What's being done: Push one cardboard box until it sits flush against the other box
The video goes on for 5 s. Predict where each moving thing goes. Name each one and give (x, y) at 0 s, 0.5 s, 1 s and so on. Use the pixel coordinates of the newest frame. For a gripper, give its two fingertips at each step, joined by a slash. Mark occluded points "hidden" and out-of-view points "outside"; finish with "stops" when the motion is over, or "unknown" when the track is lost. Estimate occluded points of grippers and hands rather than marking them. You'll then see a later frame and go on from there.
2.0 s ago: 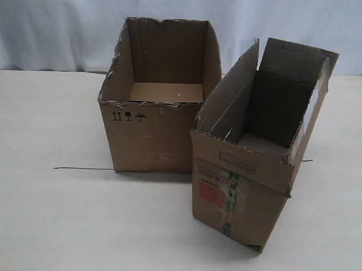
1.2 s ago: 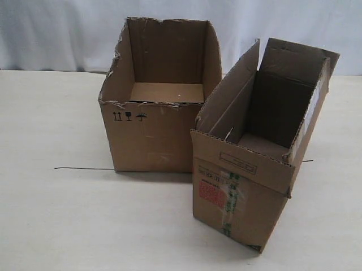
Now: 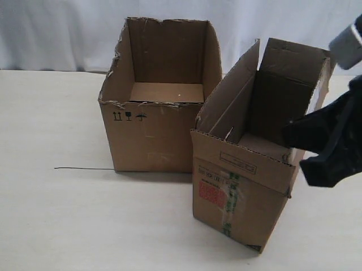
narrow cardboard box with green tape: (260, 142) (260, 142) (260, 142) (260, 142) (261, 141) (269, 131) (276, 123) (282, 116) (287, 110) (291, 105) (295, 102)
robot's right gripper: (288, 137)/(290, 135) (215, 157)/(218, 154) (258, 187)/(260, 184) (247, 246)/(248, 241) (235, 236)/(236, 232) (260, 188)/(261, 185) (270, 166)/(272, 163) (267, 148)/(270, 145) (281, 132)/(284, 130) (300, 125)/(304, 124) (295, 114)/(298, 112)

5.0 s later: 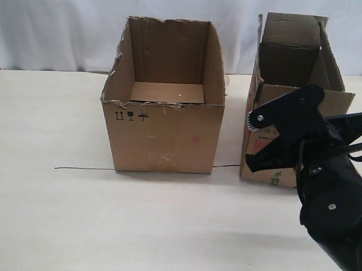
narrow cardboard box with green tape: (295, 102) (297, 97) (295, 97) (295, 97) (295, 97) (295, 97) (295, 97) (295, 97) (295, 97) (287, 96) (279, 94)
robot's right gripper: (295, 114)/(298, 112) (296, 114)/(300, 113) outside outside outside outside outside (356, 113)/(357, 114) (332, 122)/(333, 123) (302, 116)/(303, 117) (288, 110)/(289, 111)

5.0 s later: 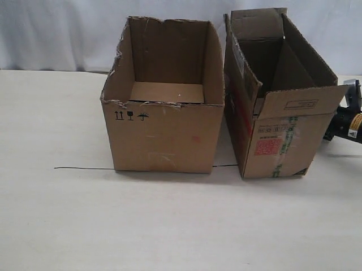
narrow cardboard box with green tape: (279, 94) (278, 94) (276, 93) (276, 93) (272, 94) (267, 94) (264, 94) stops
robot's right gripper: (288, 110)/(289, 111) (282, 103)/(283, 104) (338, 121)/(338, 123) (312, 126)/(313, 127) (290, 125)/(290, 126) (281, 124)/(282, 125) (288, 117)/(289, 119) (277, 111)/(277, 112) (270, 108)/(271, 109) (358, 89)/(359, 90) (355, 124)/(357, 125)

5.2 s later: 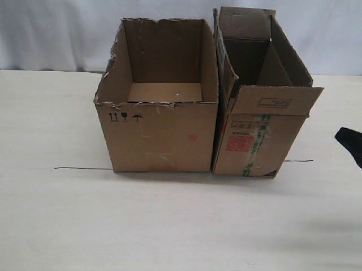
robot's right gripper: (344, 132)/(346, 133) (349, 110)/(352, 110) outside outside outside outside outside outside stops

